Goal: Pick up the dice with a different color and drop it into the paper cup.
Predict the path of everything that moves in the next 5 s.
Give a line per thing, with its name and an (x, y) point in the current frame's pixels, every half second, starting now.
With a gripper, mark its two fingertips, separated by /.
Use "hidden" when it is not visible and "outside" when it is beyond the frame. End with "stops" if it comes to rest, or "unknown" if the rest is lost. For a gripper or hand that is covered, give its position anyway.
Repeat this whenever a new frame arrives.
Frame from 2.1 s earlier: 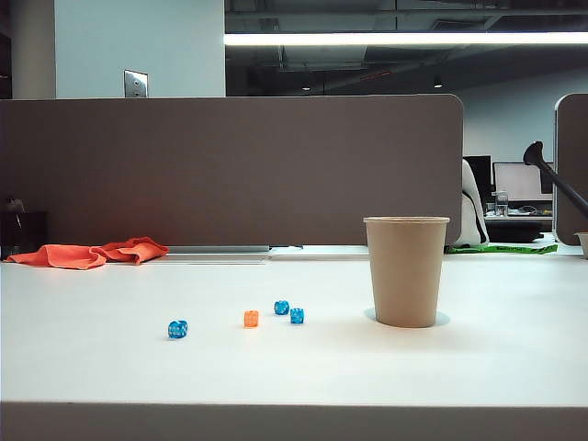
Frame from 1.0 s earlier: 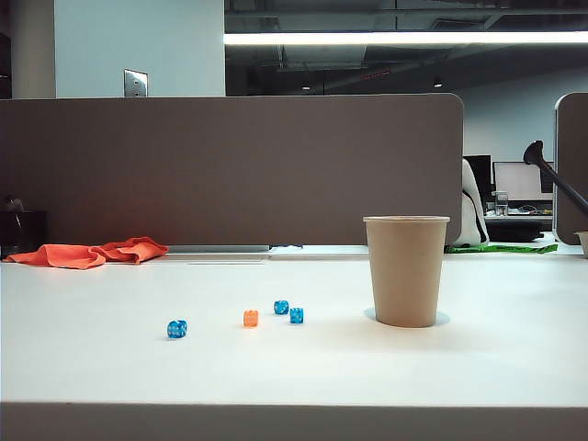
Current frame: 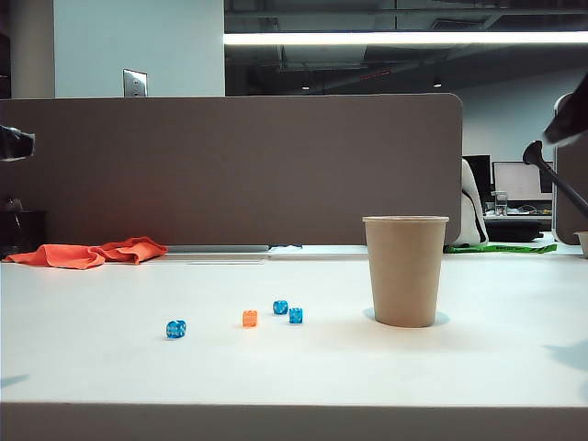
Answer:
robot's left gripper: (19, 140)/(20, 139) (29, 136)/(31, 135) (118, 138)/(120, 137) (155, 160)/(156, 160) (179, 213)/(179, 213) (202, 207)/(204, 212) (227, 219)/(228, 222) (224, 244)/(224, 247) (233, 268)/(232, 272) (243, 271)/(246, 279) (232, 286)/(235, 294)
robot's right gripper: (555, 130)/(555, 130) (500, 163)/(500, 163) (498, 157)/(498, 157) (500, 157)/(500, 157) (497, 153)/(497, 153) stops

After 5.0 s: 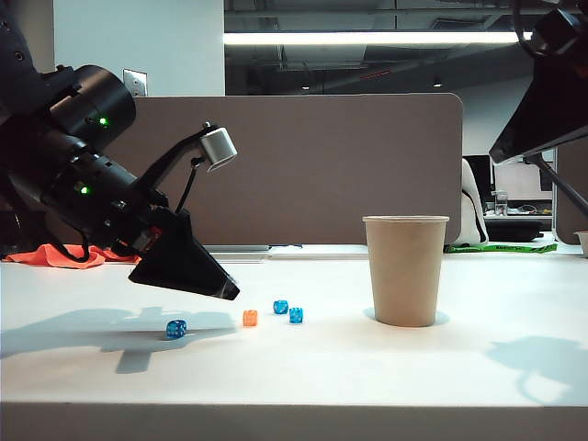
robot's left gripper: (231, 286)/(235, 294) (244, 290)/(248, 297) (237, 299)/(241, 306) (242, 301)/(245, 308) (245, 297)/(249, 304) (247, 305)/(251, 312) (253, 300)/(258, 307) (253, 308)/(258, 314) (255, 311)/(260, 317) stops
robot's right gripper: (496, 152)/(496, 152) (497, 153)/(497, 153) (496, 154)/(496, 154) (496, 155)/(496, 155) (496, 155)/(496, 155) (496, 155)/(496, 155) (496, 155)/(496, 155) (496, 155)/(496, 155) (496, 155)/(496, 155) (500, 167)/(500, 167) (499, 167)/(499, 167)

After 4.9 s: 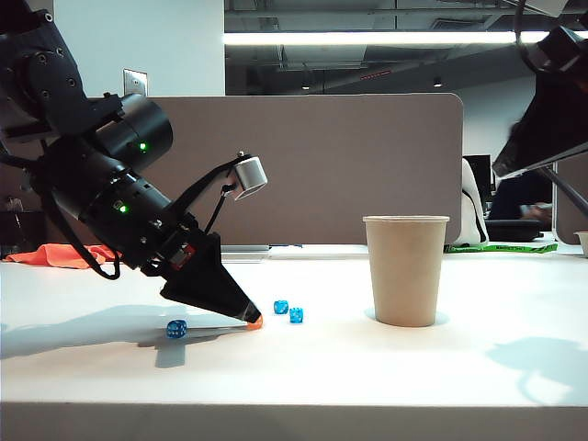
orange dice: (254, 321) (255, 321) (258, 315) (285, 241) (345, 185) (394, 156) hidden hidden hidden hidden hidden
robot's left gripper: (254, 314)/(256, 317) (254, 314)/(257, 316) (257, 310)/(258, 312) (278, 245)/(280, 246) (350, 156)/(352, 155) (391, 160)/(395, 159) (388, 170)/(397, 169) (387, 169)/(399, 166) (391, 145)/(392, 144) (318, 77)/(319, 76) (214, 14)/(216, 13)
robot's right gripper: (499, 167)/(499, 167) (499, 167)/(499, 167) (500, 167)/(500, 167) (501, 157)/(501, 157) (511, 150)/(511, 150) (511, 150)/(511, 150) (511, 150)/(511, 150) (511, 150)/(511, 150) (509, 143)/(509, 143) (560, 34)/(560, 34) outside

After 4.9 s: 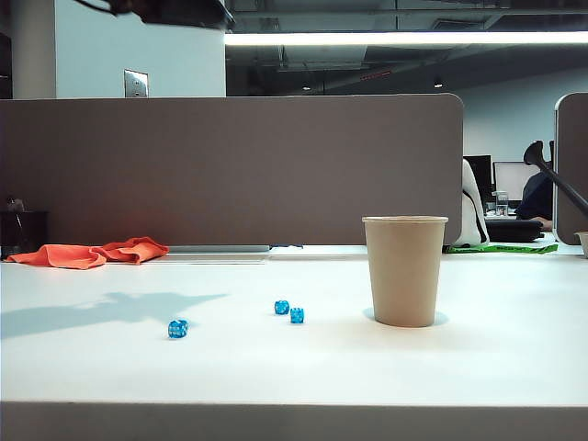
robot's left gripper: (228, 24)/(230, 23) (159, 21)/(162, 20) (91, 2)/(94, 2) outside outside outside outside outside outside outside outside

